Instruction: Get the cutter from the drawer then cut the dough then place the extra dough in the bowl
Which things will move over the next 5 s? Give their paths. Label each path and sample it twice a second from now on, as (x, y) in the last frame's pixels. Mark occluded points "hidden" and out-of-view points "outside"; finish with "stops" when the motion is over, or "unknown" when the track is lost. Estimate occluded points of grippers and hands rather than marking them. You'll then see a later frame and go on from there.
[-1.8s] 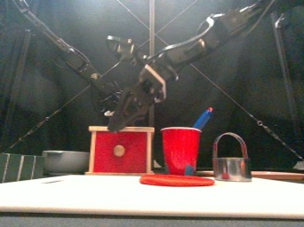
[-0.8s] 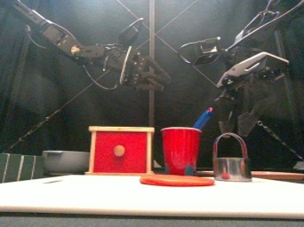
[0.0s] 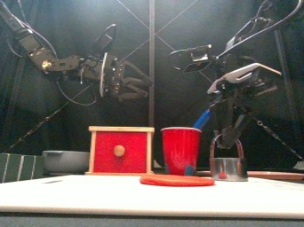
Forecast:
round metal cutter with handle: (228, 162) (201, 136) (188, 144) (177, 150) (174, 153) stops
robot's left gripper: (140, 83) (135, 90) (134, 90) (132, 93) (131, 94) (131, 96) (131, 96) (132, 89) (132, 81) (143, 111) (147, 115)
robot's right gripper: (225, 131) (202, 104) (178, 116) (173, 114) (171, 118) (166, 121) (169, 117) (181, 80) (210, 94) (200, 121) (210, 113)

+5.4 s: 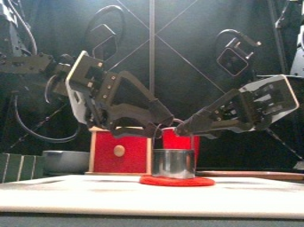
round metal cutter with handle: (174, 154) (174, 154) (174, 154) (174, 154) (174, 154) (175, 154) (177, 154) (178, 151) (177, 150) (176, 147) (179, 144)
robot's left gripper: (147, 115) (147, 116) (148, 116) (148, 117) (148, 125) (148, 126) (148, 130) (149, 128) (149, 122) (150, 116) (152, 116)
robot's right gripper: (200, 120) (205, 127) (203, 121) (199, 127) (196, 129) (198, 132) (195, 136) (192, 132) (193, 132) (194, 135) (196, 128)

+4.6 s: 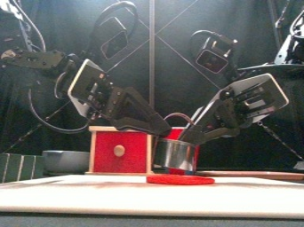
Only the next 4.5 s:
round metal cutter with handle: (176, 146) (180, 144) (178, 152) (178, 157) (176, 160) (175, 159) (175, 158) (177, 158) (184, 158) (187, 158)
flat red dough: (181, 180) (181, 180) (181, 180) (181, 181) (180, 182) (180, 181) (179, 180) (180, 180) (188, 180) (191, 180)
robot's left gripper: (151, 115) (152, 119) (150, 127) (147, 154) (140, 170) (143, 164) (149, 146) (149, 133) (142, 116) (141, 124)
robot's right gripper: (193, 136) (197, 129) (194, 141) (197, 151) (195, 160) (193, 158) (187, 162) (184, 160) (187, 153) (186, 146)

